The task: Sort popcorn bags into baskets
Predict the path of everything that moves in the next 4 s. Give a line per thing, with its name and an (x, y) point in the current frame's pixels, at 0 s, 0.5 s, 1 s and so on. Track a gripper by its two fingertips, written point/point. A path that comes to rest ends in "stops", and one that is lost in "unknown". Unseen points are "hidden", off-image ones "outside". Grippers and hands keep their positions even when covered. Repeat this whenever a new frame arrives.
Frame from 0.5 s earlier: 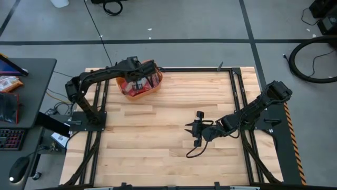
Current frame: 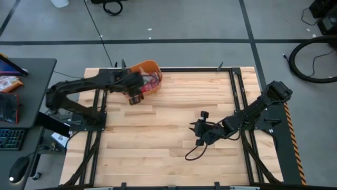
robot's left gripper: (137, 85)/(138, 89) (141, 97)/(143, 101) (145, 101)/(146, 105) (139, 101)/(140, 105) (134, 101)/(135, 105) (134, 109)/(133, 113) stops
robot's right gripper: (189, 128)/(190, 124) (191, 127)/(191, 125) (198, 117)/(198, 117) (204, 108)/(204, 108) (210, 102)/(210, 102) (212, 98)/(212, 98) stops

